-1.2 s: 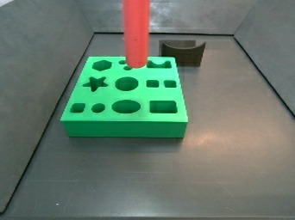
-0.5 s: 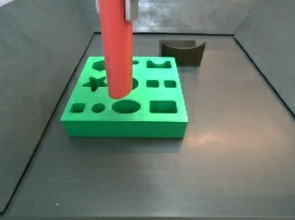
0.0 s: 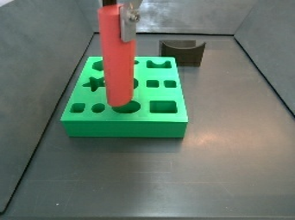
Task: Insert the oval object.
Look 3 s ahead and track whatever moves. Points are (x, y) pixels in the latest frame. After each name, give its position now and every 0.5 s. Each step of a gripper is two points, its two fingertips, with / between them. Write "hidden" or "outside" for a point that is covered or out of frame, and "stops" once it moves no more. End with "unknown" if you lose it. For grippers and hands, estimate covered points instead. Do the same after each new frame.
red oval peg: (118, 57) (118, 61) (124, 65) (124, 67) (116, 70) (115, 78) (118, 89)
green block with shaped holes: (126, 96) (126, 96) (126, 96) (125, 97) (123, 97) (122, 99) (122, 102)
robot gripper: (128, 41)/(110, 31) (123, 49)/(114, 37) (125, 54)/(124, 41) (121, 57)/(126, 45) (111, 60)/(119, 47) (109, 70)/(118, 57) (113, 84)/(121, 70)

